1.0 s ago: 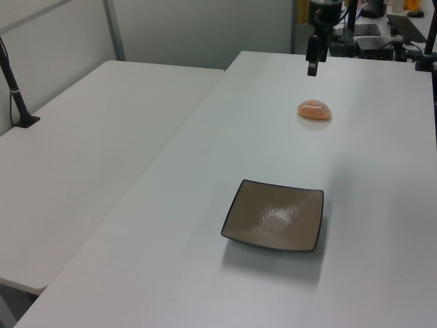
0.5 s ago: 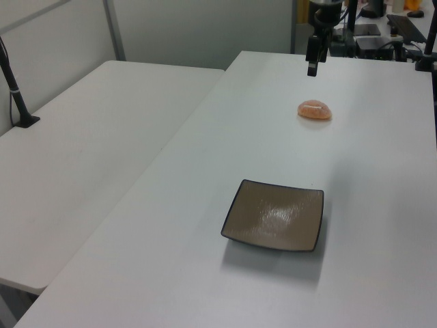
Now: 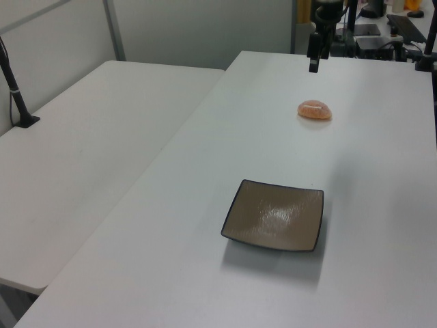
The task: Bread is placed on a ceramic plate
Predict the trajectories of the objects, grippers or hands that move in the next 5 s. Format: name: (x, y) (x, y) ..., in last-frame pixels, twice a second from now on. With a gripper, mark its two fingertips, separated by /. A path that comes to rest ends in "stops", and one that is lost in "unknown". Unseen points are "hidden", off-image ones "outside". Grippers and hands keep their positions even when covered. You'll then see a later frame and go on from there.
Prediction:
oval bread roll: (315, 110) (315, 110) (315, 110) (315, 110) (315, 110) (315, 110) (314, 110) (308, 107) (294, 97) (280, 116) (276, 152)
gripper: (324, 59)/(313, 72) (335, 54)/(325, 68) (338, 39)/(329, 54) (327, 65)/(318, 80) (322, 79)/(314, 95) (316, 97)/(308, 112) (314, 105)/(309, 115) (310, 104)/(307, 109) (293, 90)/(288, 95) (279, 110)/(274, 115) (273, 146)/(267, 152)

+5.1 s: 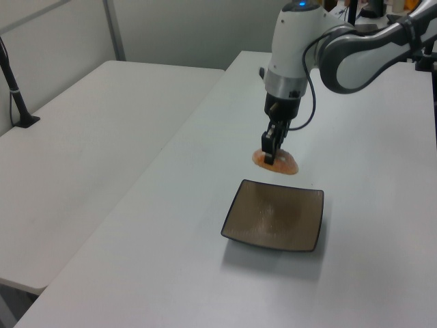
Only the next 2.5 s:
oval bread roll: (275, 161) (279, 193) (280, 207) stops
gripper: (273, 155)/(268, 161) (279, 187)/(274, 196) (280, 190)/(268, 213) (269, 170)/(255, 190) (297, 121)/(287, 142) (317, 86)/(307, 103)

